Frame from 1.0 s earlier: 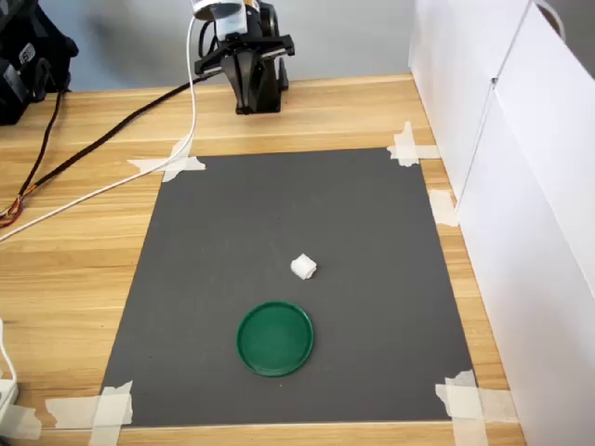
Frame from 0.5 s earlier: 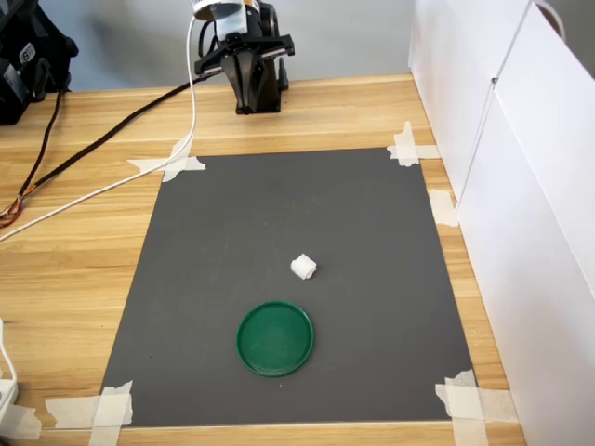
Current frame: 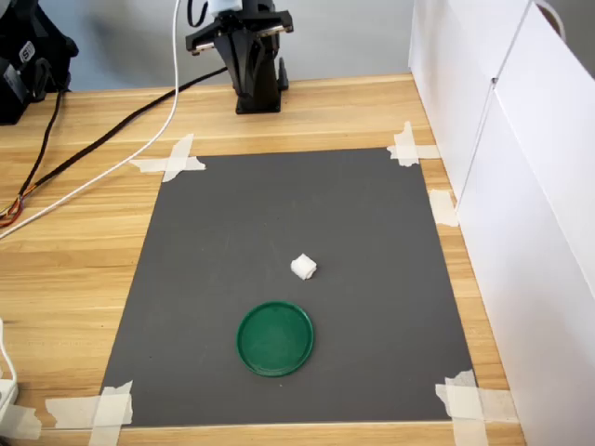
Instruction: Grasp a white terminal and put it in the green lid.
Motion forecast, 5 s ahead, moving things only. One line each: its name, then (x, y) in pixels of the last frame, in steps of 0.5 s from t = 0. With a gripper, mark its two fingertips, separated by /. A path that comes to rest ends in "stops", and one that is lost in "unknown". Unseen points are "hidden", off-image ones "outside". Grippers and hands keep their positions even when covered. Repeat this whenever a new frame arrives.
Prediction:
gripper: (246, 97)/(246, 97) (237, 99)/(236, 99) (233, 137)/(233, 137) (259, 168)/(259, 168) (278, 172)/(269, 182) (321, 153)/(297, 193) (309, 190)/(279, 232) (313, 222)/(285, 264) (316, 233)/(289, 275) (319, 237)/(295, 278) (315, 245)/(292, 286)

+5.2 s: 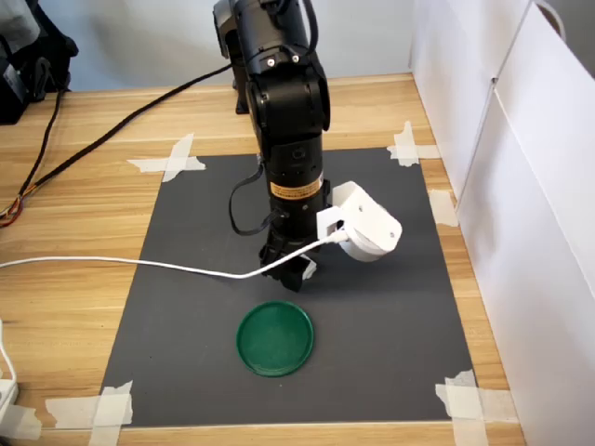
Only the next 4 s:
white terminal: (304, 267) (304, 266) (307, 262) (313, 267) (281, 305) (271, 320) (271, 325) stops
gripper: (315, 246)/(292, 287) (315, 247)/(293, 287) (309, 254)/(299, 271) (319, 254)/(305, 273) (282, 296)/(263, 316) (276, 309)/(258, 329) (286, 298)/(247, 341) (272, 308)/(255, 319) (139, 7)/(139, 7)

